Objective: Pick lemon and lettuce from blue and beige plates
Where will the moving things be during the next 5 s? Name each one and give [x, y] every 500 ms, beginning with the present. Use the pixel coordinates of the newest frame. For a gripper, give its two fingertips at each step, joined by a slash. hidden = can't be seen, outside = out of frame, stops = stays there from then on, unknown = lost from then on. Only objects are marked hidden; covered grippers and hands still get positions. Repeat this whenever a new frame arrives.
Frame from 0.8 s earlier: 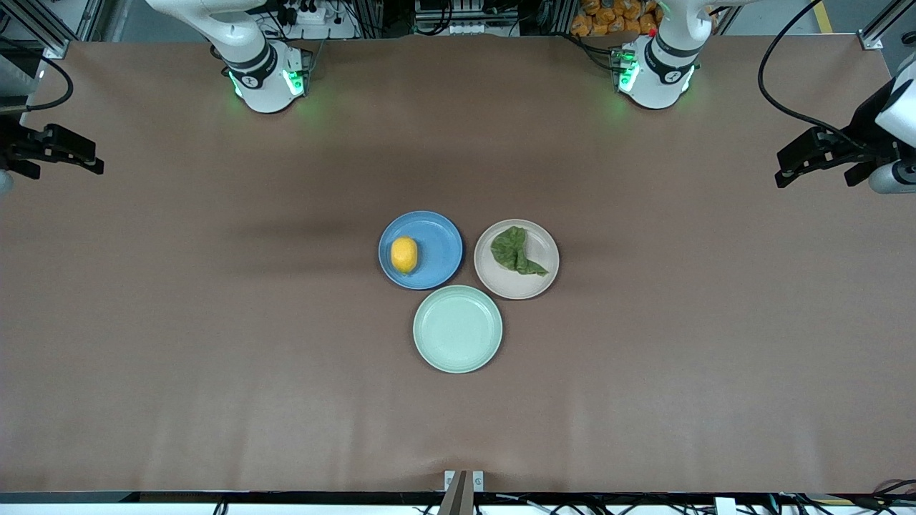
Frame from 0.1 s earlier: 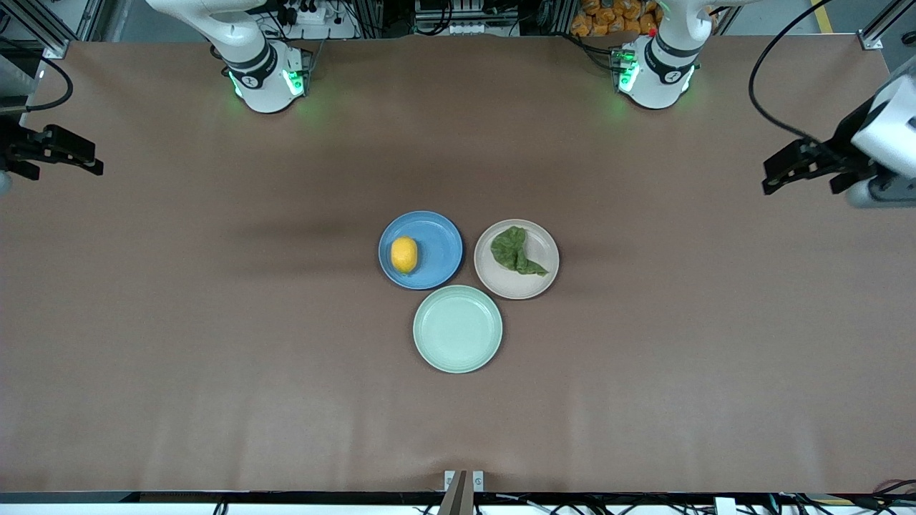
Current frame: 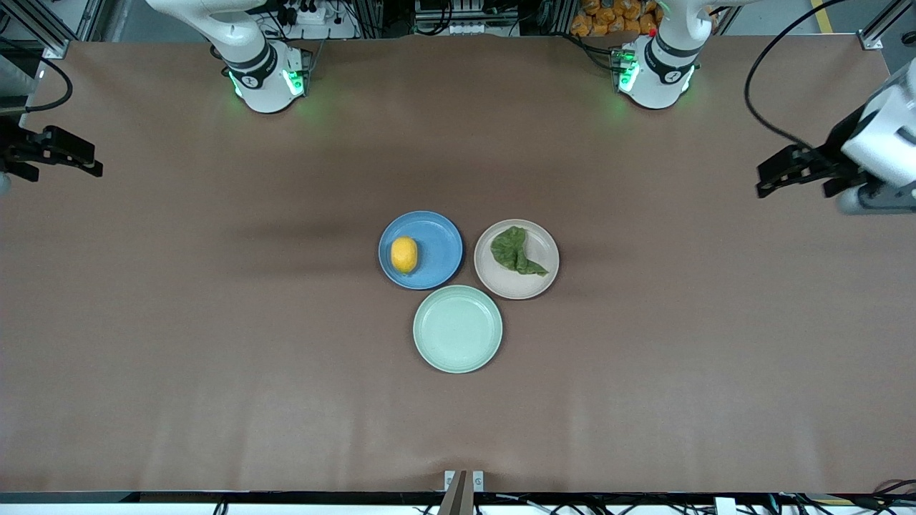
yellow lemon: [405, 255] [405, 255] [405, 255] [405, 255] [405, 255] [405, 255] [405, 255] [405, 255] [391, 257] [349, 265] [285, 278]
green lettuce leaf: [517, 252] [517, 252] [517, 252] [517, 252] [517, 252] [517, 252] [541, 256] [601, 267] [650, 287] [667, 298] [668, 299]
robot's left gripper: [758, 194]/[818, 193] [681, 234]/[733, 230] [589, 265]/[635, 258] [522, 272]/[561, 259] [498, 266]/[532, 253] [510, 261]/[526, 254] [523, 264]/[524, 264] [609, 274]/[610, 274] [682, 292]/[682, 292] [681, 302]/[696, 299] [717, 295]/[767, 292]
robot's right gripper: [42, 177]/[101, 172] [102, 206]/[153, 198] [190, 248]/[236, 239] [288, 260]/[331, 259] [358, 261]/[398, 261] [383, 255]/[421, 255] [388, 254]/[424, 253] [396, 257]/[420, 257] [393, 257]/[416, 257] [345, 260]/[370, 259] [265, 274]/[290, 270]

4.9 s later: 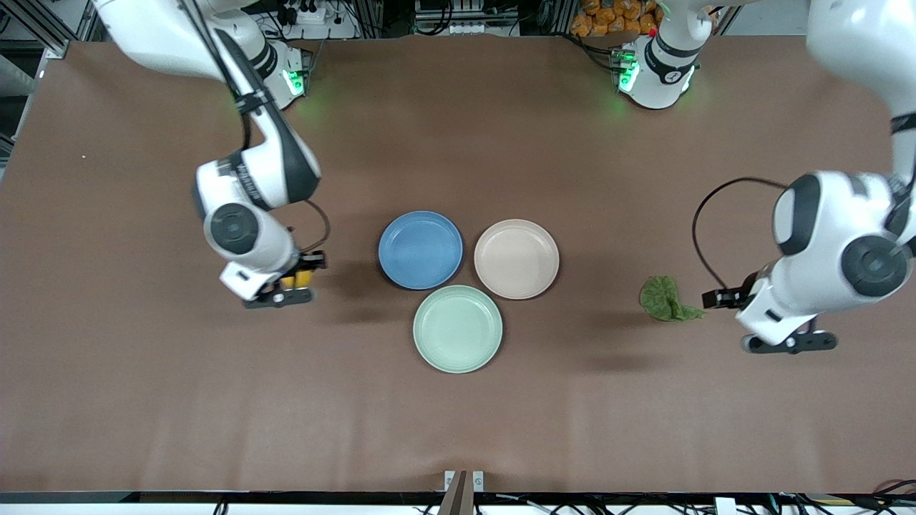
yellow lemon: [296, 276] [257, 282] [223, 288] [235, 293] stops
robot's left gripper: [711, 304]/[753, 301] [729, 265]/[785, 262] [749, 225]/[809, 221] [750, 196]/[811, 193] [751, 190]/[812, 187] [757, 184]/[817, 181] stops
robot's right gripper: [287, 270]/[312, 268] [218, 282]/[244, 279] [214, 286]/[239, 284] [230, 294]/[253, 292] [232, 298]/[258, 295] [220, 301]/[261, 296] [191, 295]/[237, 290] [148, 250]/[199, 245] [110, 211]/[163, 208] [70, 186]/[128, 184] [43, 181]/[102, 181]

